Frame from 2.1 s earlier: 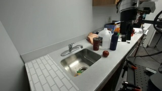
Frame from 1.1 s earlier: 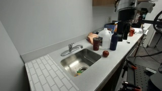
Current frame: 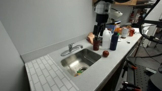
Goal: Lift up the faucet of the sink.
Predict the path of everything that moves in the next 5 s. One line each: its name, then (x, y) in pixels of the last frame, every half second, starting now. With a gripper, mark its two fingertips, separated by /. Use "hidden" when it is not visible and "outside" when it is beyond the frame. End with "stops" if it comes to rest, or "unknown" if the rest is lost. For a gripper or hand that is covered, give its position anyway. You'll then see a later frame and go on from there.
gripper: (101, 36)/(96, 40) (99, 35)/(94, 39) (89, 32)/(83, 34) (88, 34)/(82, 36) (86, 38)/(80, 40) (84, 40)/(79, 43) (81, 42)/(76, 45) (79, 41)/(73, 44) (75, 39)/(69, 41) (74, 38)/(68, 40) (74, 37)/(69, 40)

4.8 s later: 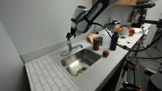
gripper: (74, 37)/(68, 40) (75, 37)/(69, 40) (75, 37)/(69, 39) (79, 33)/(72, 35) (83, 31)/(76, 33) (87, 31)/(80, 33) (90, 29)/(83, 31) (93, 24)/(85, 25) (96, 23)/(88, 23) stops

